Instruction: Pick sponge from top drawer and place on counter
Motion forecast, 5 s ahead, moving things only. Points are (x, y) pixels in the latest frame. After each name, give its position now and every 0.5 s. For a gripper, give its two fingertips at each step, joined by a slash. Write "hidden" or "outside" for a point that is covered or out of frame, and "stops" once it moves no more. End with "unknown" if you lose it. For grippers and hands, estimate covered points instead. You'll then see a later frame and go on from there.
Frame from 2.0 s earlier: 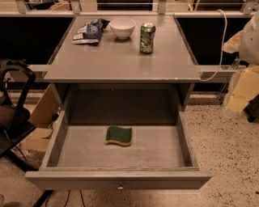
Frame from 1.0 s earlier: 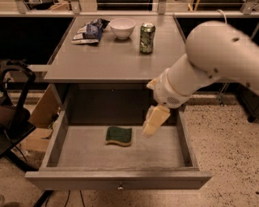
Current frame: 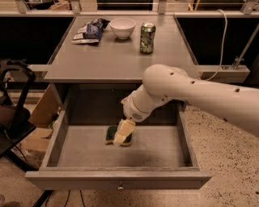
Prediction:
green and yellow sponge: (119, 136) (119, 136) (119, 136) (119, 136) (119, 136) (119, 136) (119, 136) (119, 136) (119, 138) (120, 121) (121, 104)
robot gripper: (116, 144)/(121, 102) (120, 145)/(124, 106) (122, 145)/(126, 106) (121, 151)/(124, 112) (121, 157)/(123, 118) (119, 157)/(121, 121) (117, 154)/(119, 123) (116, 151)/(117, 125) (116, 148)/(117, 127) (117, 130)/(118, 111) (118, 112)/(119, 94)

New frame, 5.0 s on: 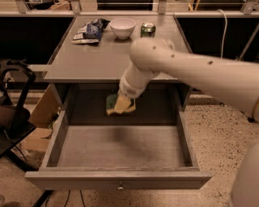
green and yellow sponge: (121, 104) (114, 72) (108, 40) (116, 41) (125, 51) (123, 56) (122, 58) (122, 58) (124, 61) stops
robot gripper: (118, 112)/(119, 94) (111, 81)/(113, 63) (103, 51)/(107, 32) (111, 50)/(115, 33) (119, 59)/(123, 41) (118, 63)/(121, 47) (117, 65)/(120, 49) (117, 65)/(121, 46) (115, 70)/(123, 42) (116, 67)/(126, 32) (121, 55)/(132, 19)

